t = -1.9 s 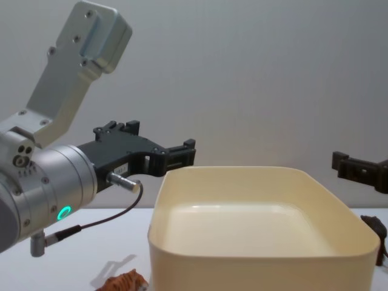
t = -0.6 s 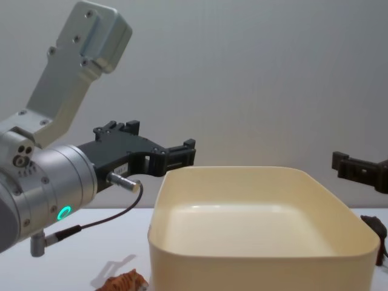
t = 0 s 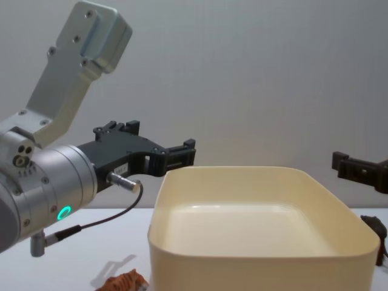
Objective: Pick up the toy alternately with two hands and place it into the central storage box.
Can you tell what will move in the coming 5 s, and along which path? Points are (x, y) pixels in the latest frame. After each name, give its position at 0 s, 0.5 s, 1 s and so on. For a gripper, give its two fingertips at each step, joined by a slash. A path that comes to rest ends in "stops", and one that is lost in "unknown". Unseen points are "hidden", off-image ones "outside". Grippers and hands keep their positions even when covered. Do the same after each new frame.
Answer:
yellow toy sheep: hidden hidden hidden hidden hidden hidden (384, 208) (385, 175) (374, 142) (344, 140) (224, 252)
right gripper: (336, 160)/(387, 152) (376, 164)/(387, 156) outside outside outside (385, 231)/(387, 223) (387, 230)/(387, 222) outside outside (335, 141)/(348, 137) (249, 152)/(281, 146)

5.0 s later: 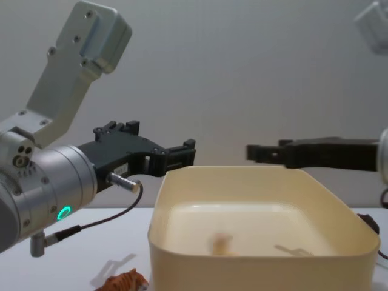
yellow toy sheep: (224, 252) (199, 261) stops
dark toy elephant: (367, 232) (367, 232) (367, 232) (367, 232) (367, 232) (367, 232) (367, 232) (367, 232) (367, 232) (373, 231) (375, 218)
right gripper: (249, 152)/(281, 146) (250, 149)/(291, 142) (319, 139)/(363, 134) outside outside outside (361, 228)/(387, 215) (356, 228)/(387, 211) (352, 227)/(380, 211) (356, 222)/(372, 212) (361, 206)/(375, 200)

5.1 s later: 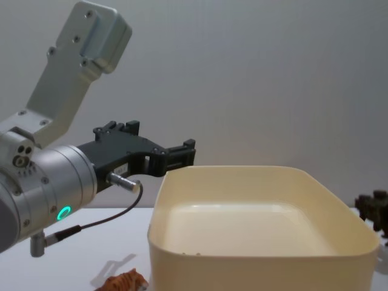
dark toy elephant: (375, 215) (373, 155) (346, 152) (302, 188) (257, 223) (239, 238) stops
left gripper: (135, 126)/(190, 145) (135, 126)/(190, 145) (135, 126)/(190, 145) (135, 126)/(190, 145) (135, 126)/(190, 145) (135, 126)/(190, 145) (129, 132)/(186, 151) (106, 150)/(166, 168) (80, 175)/(144, 193) (80, 208)/(144, 230) (76, 244)/(135, 268)
right gripper: (361, 202)/(376, 197) (365, 141)/(380, 136) (346, 119)/(366, 113) (310, 124)/(338, 115) (275, 128)/(311, 117) (297, 120)/(338, 109) (334, 109)/(376, 99) (345, 105)/(386, 96) (348, 104)/(387, 95) stops

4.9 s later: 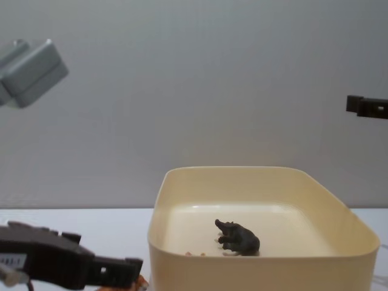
orange toy tiger: (121, 286) (122, 286) (122, 287) (121, 286) (118, 284) (94, 248) (80, 174) (105, 102) (152, 72) (197, 75) (224, 115)
left gripper: (74, 240)/(136, 266) (84, 258)/(131, 276) (94, 275)/(126, 287) (98, 279)/(122, 288) (97, 273)/(118, 283) (85, 231)/(103, 240) (76, 155)/(94, 163) (100, 85)/(118, 92) (146, 56)/(162, 62) (195, 59)/(208, 66) (225, 76)/(239, 87)

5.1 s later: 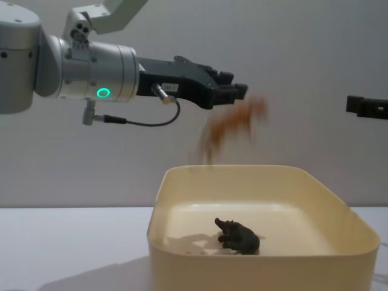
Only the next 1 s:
orange toy tiger: (229, 124) (226, 233) (226, 233)
left gripper: (230, 79)/(244, 91) (232, 80)/(259, 105) (232, 79)/(263, 110)

